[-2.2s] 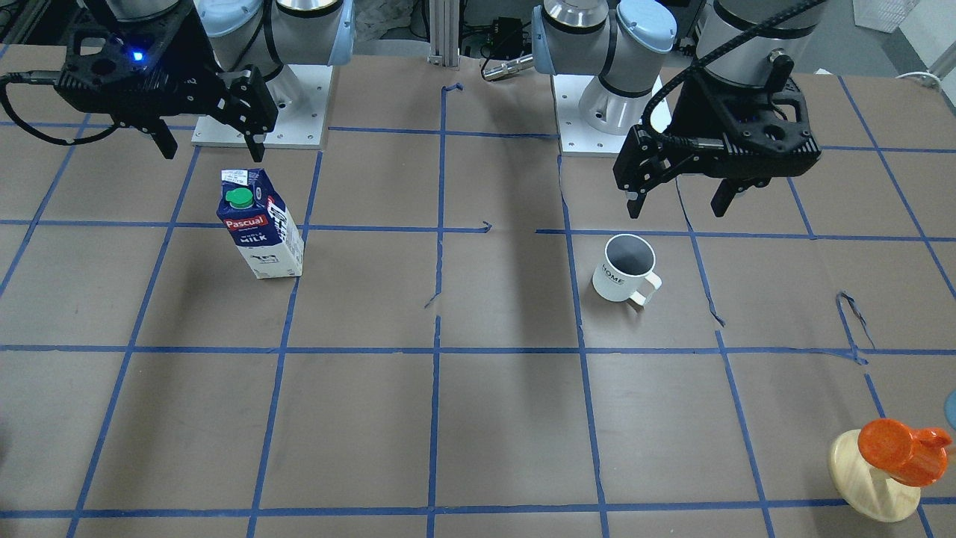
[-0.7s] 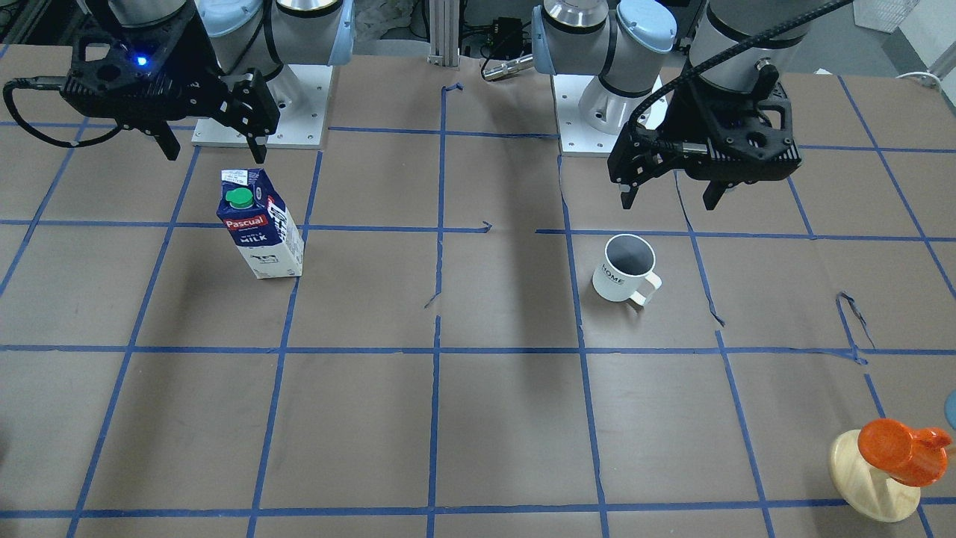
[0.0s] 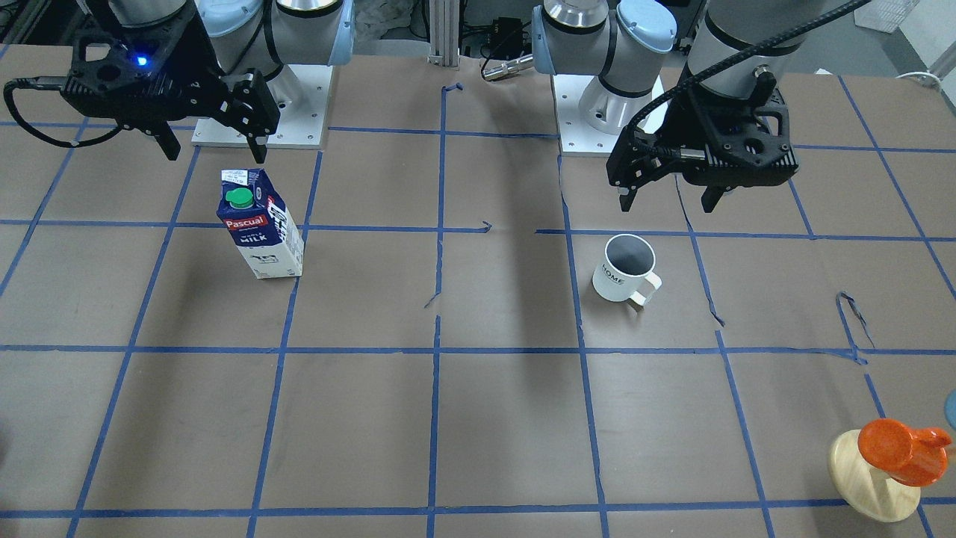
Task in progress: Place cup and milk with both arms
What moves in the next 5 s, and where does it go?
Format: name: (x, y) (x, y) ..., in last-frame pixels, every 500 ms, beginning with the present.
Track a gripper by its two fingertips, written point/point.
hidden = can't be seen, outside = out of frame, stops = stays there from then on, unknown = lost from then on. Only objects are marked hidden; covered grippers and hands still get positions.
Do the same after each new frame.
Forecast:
white mug: (626, 269) (626, 269) (626, 269) (626, 269) (626, 269) (615, 268) (569, 266) (526, 265) (490, 268) (455, 270) (447, 271)
robot's left gripper: (702, 207)/(627, 207) (703, 208)/(628, 208) (707, 220)/(638, 219) (698, 257)/(644, 255) (673, 255)/(625, 253) (656, 264)/(634, 264) (634, 269)/(631, 269) (530, 249)/(528, 249) (478, 249)/(476, 249) (466, 262)/(457, 264) (495, 261)/(449, 265)
robot's right gripper: (259, 158)/(179, 155) (259, 158)/(179, 155) (259, 158)/(179, 155) (259, 159)/(179, 155) (259, 159)/(179, 155) (259, 159)/(179, 155) (259, 159)/(179, 156) (257, 163)/(178, 160) (256, 191)/(184, 188) (266, 202)/(203, 201) (266, 201)/(207, 201)

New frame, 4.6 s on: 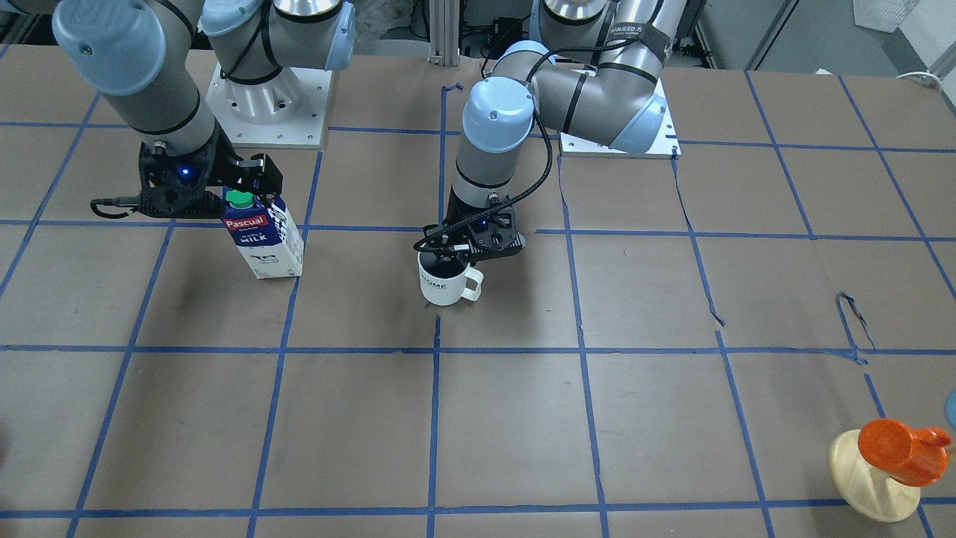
blue and white milk carton: (261, 226) (261, 226) (260, 227) (265, 230) (300, 239) (335, 247) (360, 252) (371, 252) (381, 251) stops
robot's left gripper: (467, 264)/(453, 266) (513, 258)/(464, 261) (648, 227)/(586, 225) (692, 213)/(625, 210) (713, 209)/(640, 207) stops
robot's right gripper: (266, 202)/(204, 201) (268, 201)/(209, 201) (269, 203)/(221, 204) (259, 205)/(232, 206) (258, 224)/(230, 224) (324, 231)/(296, 231) (381, 222)/(354, 221) (395, 225)/(367, 224) (403, 224)/(348, 223) (388, 196)/(320, 193) (368, 164)/(293, 161)

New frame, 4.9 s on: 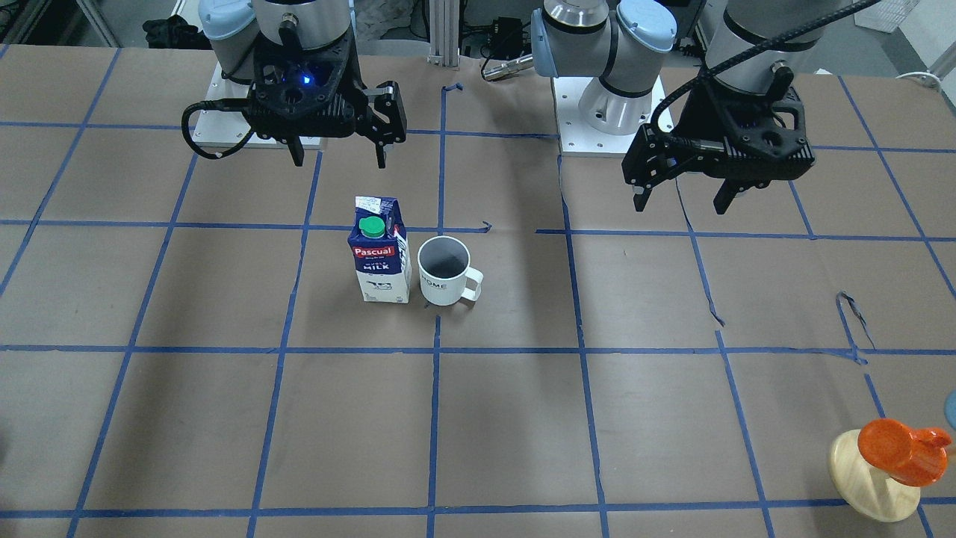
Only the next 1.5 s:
robot's right gripper: (377, 164)/(302, 161) (297, 172)/(217, 167) (279, 172)/(199, 166) (280, 172)/(199, 166)

